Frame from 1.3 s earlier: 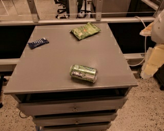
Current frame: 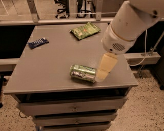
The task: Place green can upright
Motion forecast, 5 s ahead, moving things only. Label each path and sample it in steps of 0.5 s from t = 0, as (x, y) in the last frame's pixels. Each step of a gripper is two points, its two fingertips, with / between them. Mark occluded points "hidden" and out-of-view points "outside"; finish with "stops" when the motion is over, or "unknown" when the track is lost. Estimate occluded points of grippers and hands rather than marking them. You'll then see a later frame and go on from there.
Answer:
green can: (84, 73) (84, 73) (84, 73) (84, 73) (84, 71) (85, 67) (88, 58) (92, 47) (92, 42) (88, 42) (87, 41)
robot gripper: (98, 81)/(103, 43) (87, 83)/(93, 47) (76, 84)/(84, 52) (73, 85)/(80, 59) (73, 80)/(79, 61) (75, 74)/(80, 60) (78, 63)/(82, 51) (81, 49)/(86, 38) (83, 43)/(87, 31) (78, 40)/(82, 29) (78, 39)/(81, 28)

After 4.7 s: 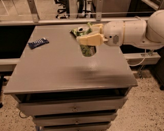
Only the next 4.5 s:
green can: (86, 41) (86, 42) (83, 45) (82, 50) (81, 56) (81, 59) (80, 62) stops
robot gripper: (77, 39)/(80, 28) (77, 40)/(80, 29) (75, 44)/(79, 33) (74, 50)/(78, 38) (74, 56)/(78, 44) (74, 59)/(78, 47) (73, 62)/(78, 49) (75, 69)/(83, 46) (81, 71)/(90, 41) (100, 68)/(108, 36)

